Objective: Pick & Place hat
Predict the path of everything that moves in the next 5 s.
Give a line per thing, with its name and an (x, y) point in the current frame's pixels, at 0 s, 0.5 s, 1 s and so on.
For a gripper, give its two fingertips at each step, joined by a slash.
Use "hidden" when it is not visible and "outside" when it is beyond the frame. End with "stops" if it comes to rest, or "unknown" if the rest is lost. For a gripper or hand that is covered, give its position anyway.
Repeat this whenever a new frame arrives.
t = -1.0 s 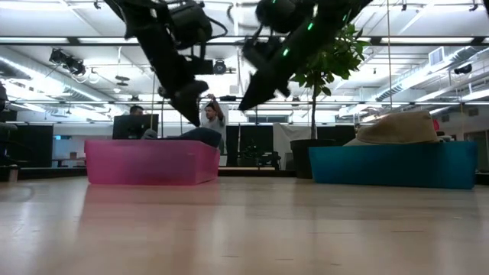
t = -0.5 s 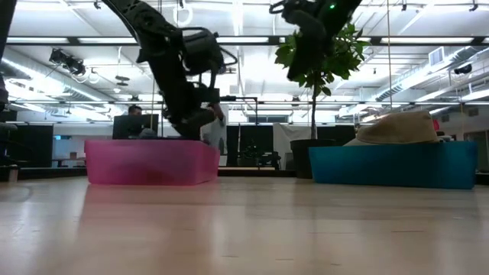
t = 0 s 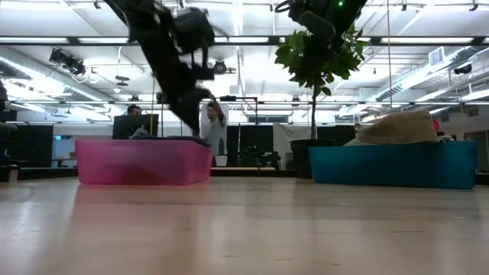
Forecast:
robot's left gripper: (197, 132)/(197, 132) (177, 38)/(177, 38) (156, 31)/(156, 31) (140, 10)/(140, 10) (133, 15)/(133, 15) (121, 35)/(121, 35) (123, 44)/(123, 44) (123, 55)/(123, 55) (122, 62)/(122, 62) stops
robot's right gripper: (299, 79)/(299, 79) (322, 28)/(322, 29) (360, 16)/(360, 17) (386, 2)/(386, 3) (399, 7)/(398, 8) (394, 35)/(393, 36) (384, 61)/(384, 62) stops

